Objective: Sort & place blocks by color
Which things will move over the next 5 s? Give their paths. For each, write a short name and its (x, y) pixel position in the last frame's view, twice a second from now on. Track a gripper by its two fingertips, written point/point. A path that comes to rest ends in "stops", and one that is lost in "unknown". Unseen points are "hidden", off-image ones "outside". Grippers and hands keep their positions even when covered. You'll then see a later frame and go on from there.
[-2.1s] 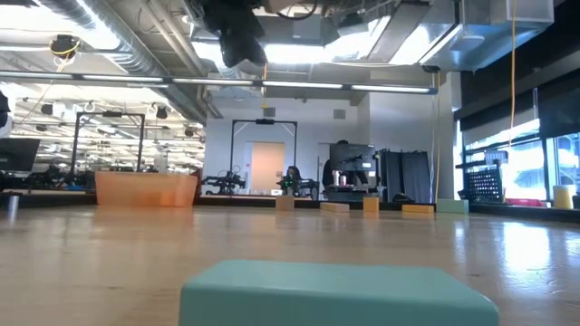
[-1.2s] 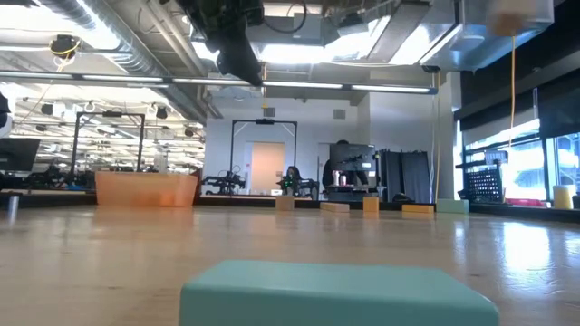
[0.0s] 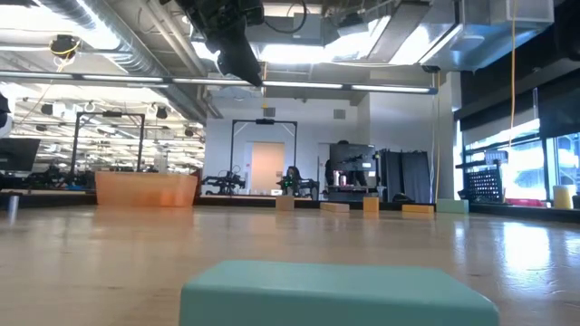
tan wooden block: (285, 203) (285, 203) (285, 203) (285, 203) (285, 203) (285, 203) (284, 203) (283, 203) (285, 191) (303, 147) hidden
robot's left gripper: (260, 83)/(259, 72) (260, 83)/(259, 72) (260, 84)/(259, 72) (271, 98)/(270, 97) (285, 157)/(279, 164) (285, 184)/(275, 193) (292, 197)/(282, 205) (288, 203)/(278, 209) (281, 206)/(278, 208) (325, 124)/(323, 122) outside
robot's right gripper: outside outside outside outside (550, 10)/(552, 24) (542, 8)/(545, 23) (526, 17)/(533, 30) (522, 19)/(530, 32) (523, 19)/(530, 32) (523, 19)/(530, 32) (524, 6)/(514, 22)

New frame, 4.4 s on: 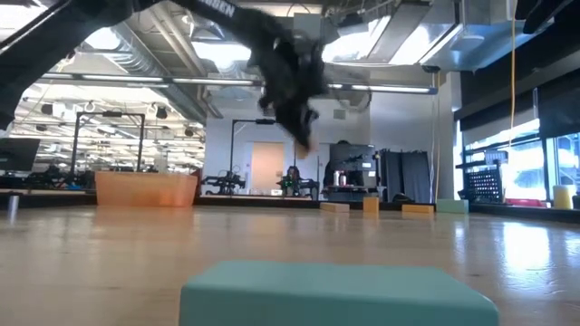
robot's left gripper: (312, 149)/(310, 148) (355, 12)/(352, 5) outside outside outside outside outside outside outside outside outside
robot's right gripper: (522, 19)/(530, 32) (526, 11)/(521, 26) outside/(474, 2) outside outside outside outside outside outside stops

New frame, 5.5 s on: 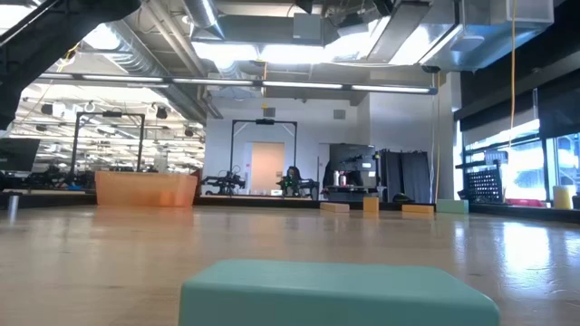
tan wooden block: hidden hidden hidden hidden hidden hidden (411, 1) (420, 2) (427, 3) hidden hidden
robot's left gripper: outside outside outside outside outside outside outside outside outside (382, 21)/(374, 7) (342, 24)/(332, 12)

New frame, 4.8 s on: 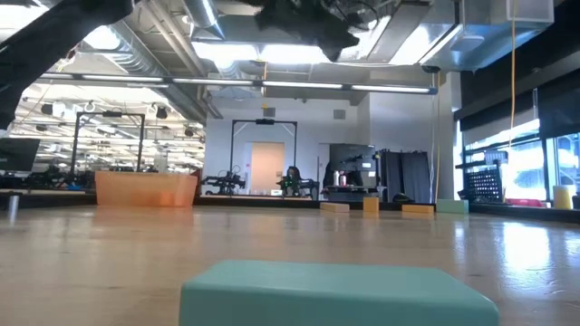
robot's left gripper: (359, 37)/(350, 24) (325, 16)/(313, 1) (321, 7)/outside (315, 11)/outside (303, 49)/(298, 36) (271, 31)/(262, 9) outside outside outside (311, 53)/outside (301, 263)/(300, 259)
robot's right gripper: outside outside outside outside outside outside/(519, 10) (503, 13)/(502, 24) (508, 6)/(504, 18) stops

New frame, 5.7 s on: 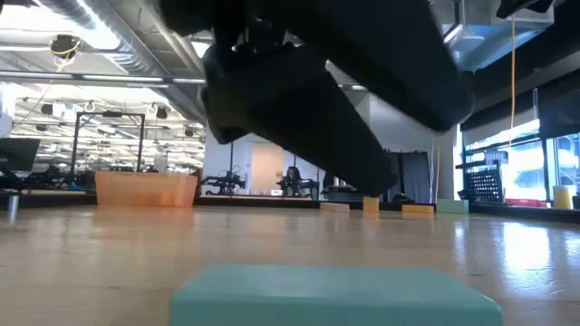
teal rectangular block: (333, 301) (333, 301) (333, 301) (333, 301) (333, 301) (334, 300) (335, 299) (323, 280) (263, 193) (203, 106) hidden
robot's left gripper: (376, 183)/(430, 121) (356, 175)/(440, 9) (360, 169)/outside (290, 242)/(334, 166) (275, 312)/outside outside (256, 324)/outside outside outside (201, 130)/(185, 112) outside
robot's right gripper: (507, 3)/(502, 15) (507, 3)/(502, 15) (507, 3)/(502, 15) (507, 3)/(502, 15) (506, 2)/(502, 15) (506, 2)/(502, 14) (506, 2)/(502, 14) (506, 2)/(502, 14) (506, 2)/(502, 14) outside/(498, 10) outside

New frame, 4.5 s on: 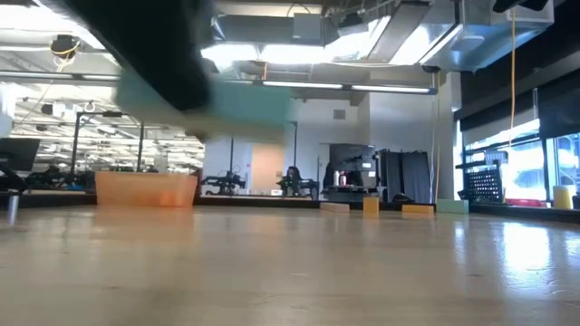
robot's left gripper: (201, 130)/(185, 112) outside outside outside outside outside (108, 40)/(111, 27) (210, 73)/(221, 67) (260, 95)/(269, 86) (263, 131)/(270, 124) (264, 134)/(271, 127)
robot's right gripper: outside/(498, 10) outside outside outside outside outside (389, 26)/(393, 35) (372, 117)/(378, 120) (359, 158)/(364, 160) (347, 163)/(354, 165) (343, 190)/(344, 191)

